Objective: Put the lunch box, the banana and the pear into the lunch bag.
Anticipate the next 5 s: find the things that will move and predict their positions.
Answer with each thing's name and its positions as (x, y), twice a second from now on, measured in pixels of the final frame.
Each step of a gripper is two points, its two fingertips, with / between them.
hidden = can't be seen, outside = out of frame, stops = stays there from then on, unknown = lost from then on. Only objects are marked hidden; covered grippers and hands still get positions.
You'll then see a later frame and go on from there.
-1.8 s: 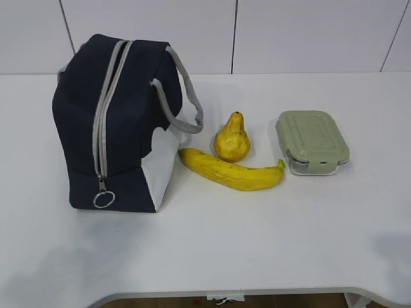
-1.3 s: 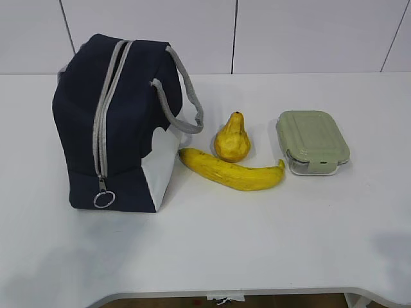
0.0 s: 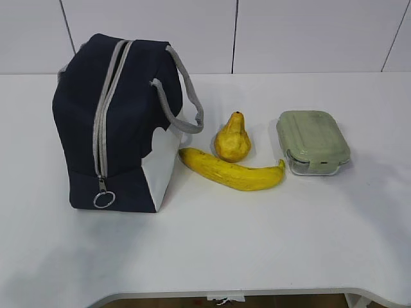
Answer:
robot's right gripper: outside outside outside (409, 115)/outside (386, 123)/(400, 145) (347, 124)/(361, 141) (330, 128)/(342, 144) (325, 131)/(336, 148) (323, 132)/(334, 148) (324, 132)/(332, 144) (325, 132)/(332, 144)

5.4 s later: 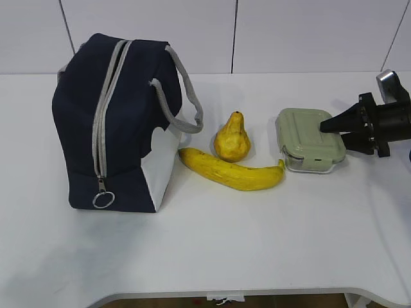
clear lunch box with green lid: (310, 140) (316, 134) (324, 110) (308, 75) (255, 50) (191, 31) (148, 23) (137, 46) (132, 73) (126, 100) (119, 118)
robot's left gripper: outside outside outside outside outside (37, 59)/(53, 49) (74, 83)/(86, 73) (81, 82)/(81, 81) (80, 79)/(81, 79) (85, 72)/(85, 71) (81, 77)/(82, 77)
robot's right gripper: (324, 130)/(331, 143) (329, 129)/(337, 143) (338, 102)/(346, 117) (333, 60)/(342, 77) (274, 33)/(281, 55) (213, 10)/(221, 35) outside/(184, 25) (155, 7)/(169, 31) (174, 53)/(191, 66) (141, 85)/(159, 97) (122, 101)/(138, 114)

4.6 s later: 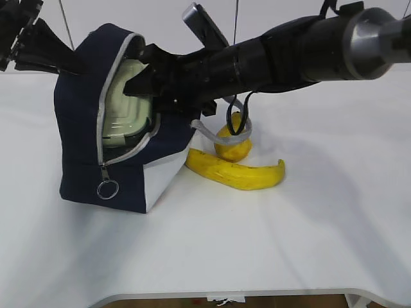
navy and white lunch bag: (122, 122) (113, 126) stops
clear lunch box with green lid: (125, 106) (118, 120) (118, 134) (118, 137) (116, 142) (114, 145) stops
robot's left gripper: (85, 72)/(85, 71) (77, 84)/(77, 83) (75, 94)/(75, 94) (75, 94)/(75, 94) (74, 95)/(75, 95) (73, 96)/(73, 96) (72, 97)/(72, 97) (71, 98)/(71, 98) (70, 99)/(71, 98) (67, 102)/(68, 101) (67, 102)/(68, 101)
robot's right gripper: (131, 88)/(149, 101) (122, 104)/(138, 117) (128, 122)/(143, 135) (128, 123)/(145, 137) (126, 129)/(148, 142) (124, 111)/(150, 118) (179, 126)/(202, 119) (235, 141)/(257, 125) (248, 156)/(267, 137) (243, 171)/(260, 152) (241, 179)/(257, 160)

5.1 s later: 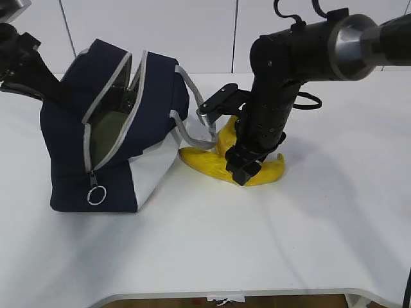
yellow banana: (232, 169) (232, 169) (233, 169) (238, 169) (243, 164) (250, 138) (260, 114) (273, 89) (189, 68) (123, 59) (97, 71)
robot's left gripper: (67, 102)/(68, 101) (67, 102)/(68, 101) (67, 102)/(68, 102) (67, 102)/(68, 102) (67, 102)/(68, 102) (67, 102)/(67, 102) (67, 102)/(67, 102) (66, 102)/(67, 102) (68, 101)/(69, 101) (78, 91)/(78, 90) (79, 90)/(79, 90)
robot's right gripper: (240, 179)/(256, 160) (240, 181)/(255, 161) (240, 183)/(254, 163) (243, 185)/(253, 170) (237, 177)/(246, 168) (228, 132)/(239, 124) (245, 124)/(256, 115) (264, 102)/(276, 91) (176, 63)/(192, 64) (104, 31)/(120, 45) (84, 45)/(97, 59)

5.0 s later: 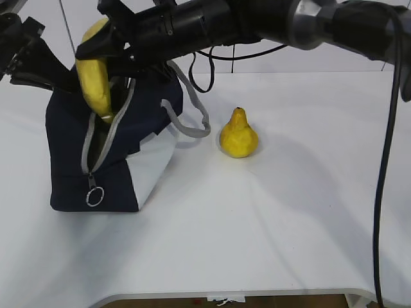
yellow banana: (95, 72) (113, 98) (125, 118) (121, 117) (116, 116) stops
yellow pear: (239, 135) (239, 135) (239, 135) (239, 135) (239, 135) (239, 135) (239, 135) (239, 133) (238, 129) (238, 124) (213, 97)
robot's left gripper: (79, 90)/(79, 90) (83, 85)/(84, 84) (86, 81)/(87, 80) (86, 81)/(86, 81) (82, 87)/(82, 87) (80, 88)/(81, 88) stops
robot's right gripper: (84, 50)/(98, 64) (113, 92)/(128, 98) (115, 104)/(143, 112) (143, 61)/(173, 62) (214, 73)/(244, 63) (235, 109)/(264, 100) (226, 121)/(255, 116) (229, 114)/(256, 109) (227, 120)/(249, 119) (232, 123)/(245, 122) (226, 71)/(239, 70)

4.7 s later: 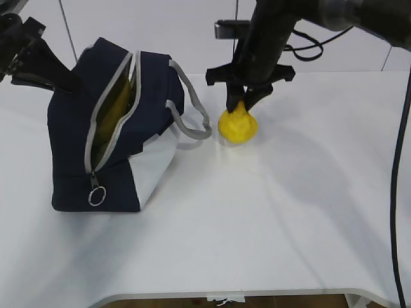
navy and white lunch bag: (114, 126) (114, 126) (114, 126) (114, 126) (114, 126) (115, 127) (115, 127) (115, 127) (116, 127) (162, 113) (217, 97)
yellow pear: (238, 122) (193, 77) (149, 62) (115, 94) (135, 125) (138, 126) (138, 126) (137, 126) (139, 126) hidden hidden
robot's left gripper: (79, 90)/(80, 90) (78, 91)/(79, 91) (78, 92)/(79, 91) (78, 91)/(79, 91) (78, 91)/(79, 91) (75, 94)/(76, 94) (74, 96)/(75, 96) (74, 96)/(74, 96) (75, 95)/(75, 95) (137, 72)/(137, 72) (196, 55)/(197, 54)
robot's right gripper: (233, 112)/(245, 111) (206, 48)/(219, 51) (146, 29)/(160, 37) (118, 68)/(135, 74) (127, 46)/(154, 53) (149, 74)/(176, 78) (161, 65)/(189, 67) (170, 94)/(197, 94) (174, 107)/(187, 107) (195, 85)/(196, 85) (231, 41)/(231, 41)

